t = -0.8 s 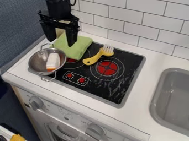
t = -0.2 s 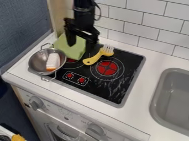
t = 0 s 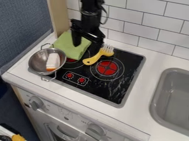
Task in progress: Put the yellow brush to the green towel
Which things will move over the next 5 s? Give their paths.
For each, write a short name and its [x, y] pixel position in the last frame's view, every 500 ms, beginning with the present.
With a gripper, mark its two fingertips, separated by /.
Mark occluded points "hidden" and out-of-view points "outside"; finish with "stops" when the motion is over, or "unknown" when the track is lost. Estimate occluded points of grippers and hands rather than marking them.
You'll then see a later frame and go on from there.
yellow brush: [100, 55] [100, 55] [100, 55] [101, 54] [109, 54] [109, 54] [109, 53] [110, 53] [110, 52] [112, 52] [110, 46]
black robot gripper: [76, 46]/[93, 54] [86, 52]/[103, 59] [93, 55]/[109, 62] [96, 56]/[110, 61] [100, 38]/[105, 40] [92, 44]/[98, 46] [90, 49]/[98, 51] [97, 52]/[107, 55] [103, 55]/[116, 60] [107, 56]/[119, 60] [105, 49]/[113, 52]

